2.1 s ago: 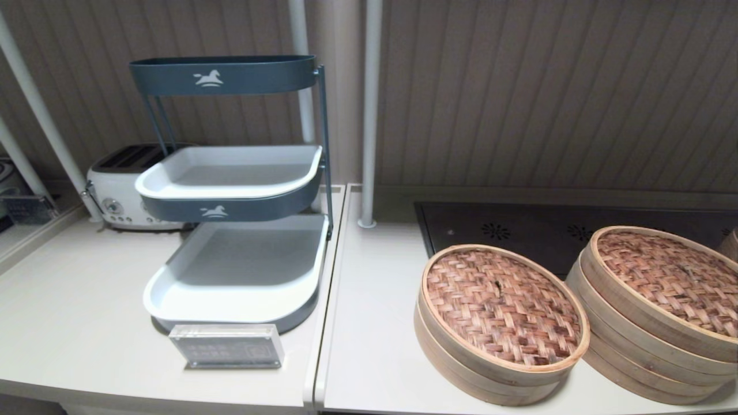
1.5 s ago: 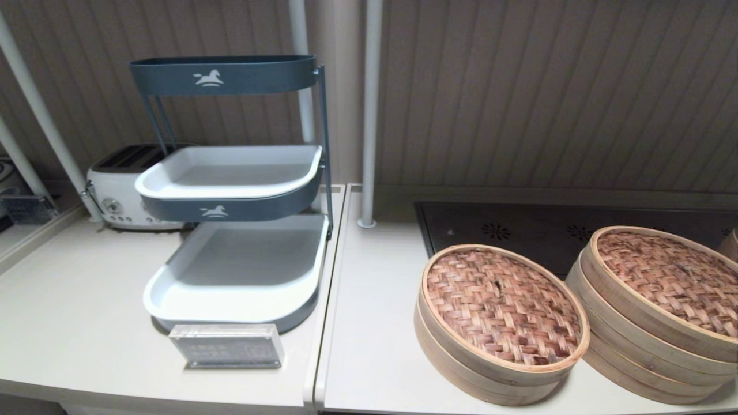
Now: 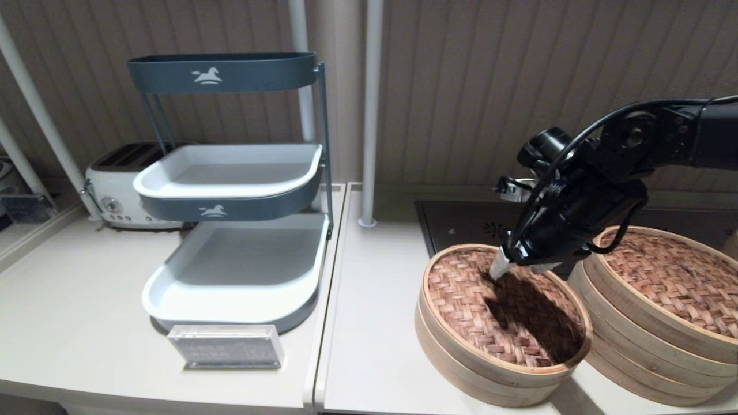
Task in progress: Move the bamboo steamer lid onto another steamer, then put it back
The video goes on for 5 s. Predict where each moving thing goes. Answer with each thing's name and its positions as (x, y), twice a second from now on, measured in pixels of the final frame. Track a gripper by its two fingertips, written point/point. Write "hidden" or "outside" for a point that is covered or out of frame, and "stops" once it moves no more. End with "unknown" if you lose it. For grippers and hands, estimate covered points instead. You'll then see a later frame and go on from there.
woven bamboo steamer lid: (504, 314) (504, 314) (504, 314) (504, 314) (504, 314) (504, 313) (504, 312) (505, 306) (503, 291) (512, 286) (521, 281)
robot's right gripper: (502, 281)/(544, 274) (488, 292)/(537, 284) (488, 295)/(541, 284) (486, 299)/(539, 287) (489, 296)/(525, 289) (504, 290)/(506, 290) (505, 285)/(507, 285) (507, 279)/(509, 279) (508, 267)/(510, 266) (514, 261)/(516, 261) (525, 255)/(527, 254)

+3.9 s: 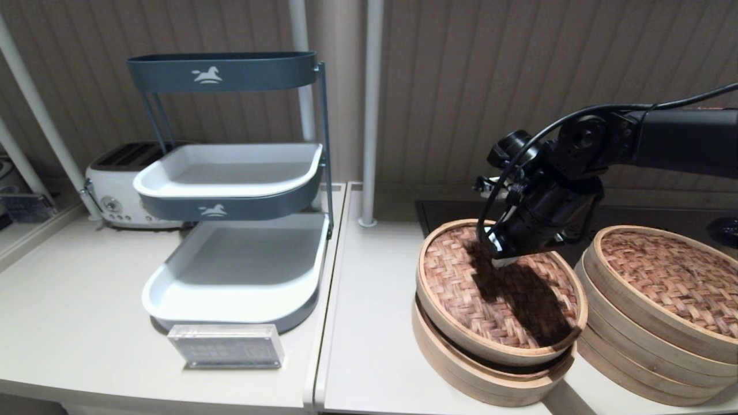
woven bamboo steamer lid: (502, 292) (511, 287) (520, 282) (528, 277) (534, 272) (539, 267) (547, 262) (561, 257) (576, 252) (597, 247) (619, 246)
robot's right gripper: (507, 268)/(509, 267) (513, 262)/(515, 261) (523, 256)/(525, 255) (535, 248)/(537, 248) (540, 242)/(542, 241) (548, 234)/(550, 234) (553, 230)/(555, 229) (564, 223)/(566, 223) (582, 219)/(584, 218) (607, 216)/(609, 215) (628, 214)/(630, 214)

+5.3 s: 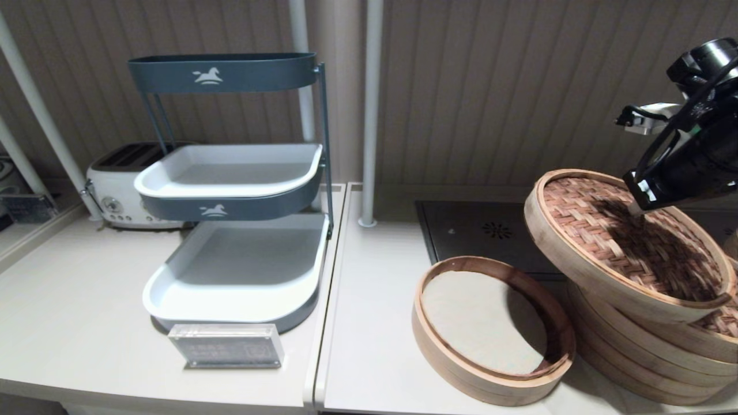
woven bamboo steamer lid: (630, 246) (652, 248) (665, 248) (676, 249) (688, 253) (700, 257) (710, 262) (709, 268) (705, 272) (700, 271) (698, 272)
robot's right gripper: (642, 216)/(645, 215) (665, 218)/(667, 217) (672, 219)/(675, 218) (681, 219)/(684, 219) (697, 223)/(700, 223) (711, 226)/(713, 226) (720, 234)/(722, 233) (719, 239)/(722, 239) (714, 245)/(717, 245) (707, 242)/(710, 242) (706, 245)/(709, 244)

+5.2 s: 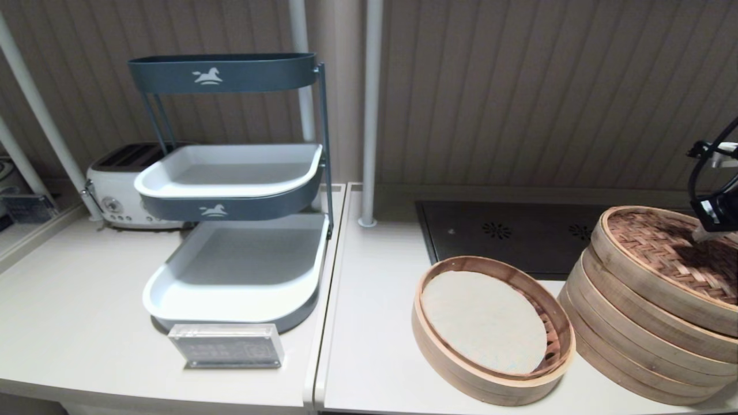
robot's right gripper: (706, 245)/(708, 245) (687, 245)/(725, 243) (696, 227)/outside outside outside outside outside outside outside outside outside

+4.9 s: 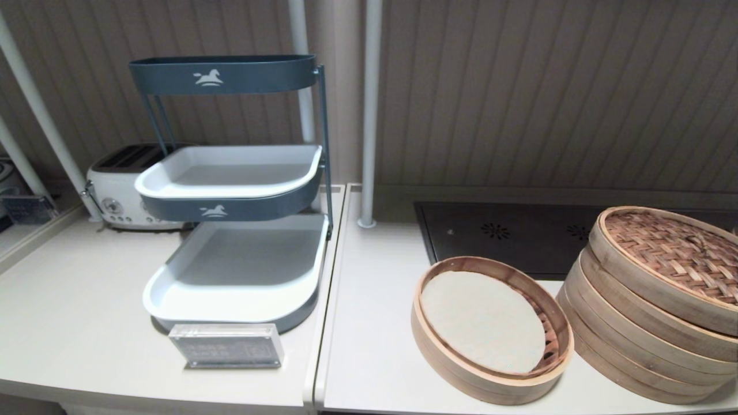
woven bamboo steamer lid: (698, 272) (698, 272) (698, 272) (698, 272) (698, 272) (698, 272) (698, 272) (698, 272) (703, 268) (713, 258) (704, 250)
robot's right gripper: outside outside (728, 159)/(731, 159) (716, 210)/(736, 214) (684, 226)/(736, 236) (674, 240)/(736, 249) (675, 244)/(735, 252) (702, 251)/(705, 251) (702, 251)/(704, 252) (714, 229)/(716, 229) (709, 221)/(711, 221)

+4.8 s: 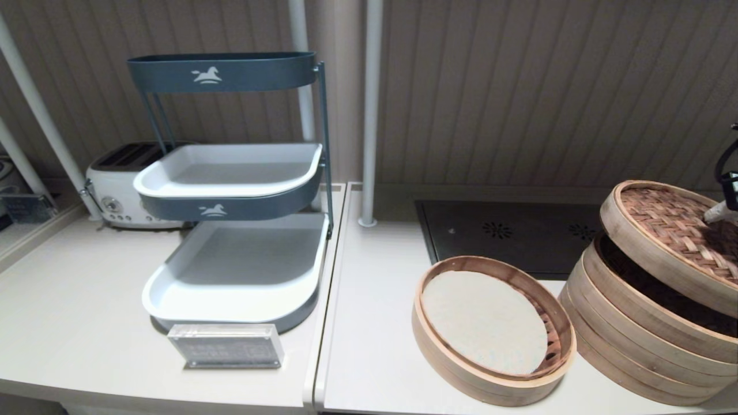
woven bamboo steamer lid: (715, 252) (687, 247) (640, 240) (601, 242) (576, 251) (553, 261) (532, 272) (523, 285) (514, 298) (508, 306) (503, 313)
robot's right gripper: (714, 223)/(717, 224) (690, 218)/(693, 218) (642, 211)/(644, 211) (599, 211)/(602, 211) (568, 218)/(570, 218) (542, 225)/(544, 224) (530, 238)/(533, 238) (518, 254)/(520, 253) (514, 269)/(516, 269) (506, 278)/(508, 277) (505, 287)/(507, 286)

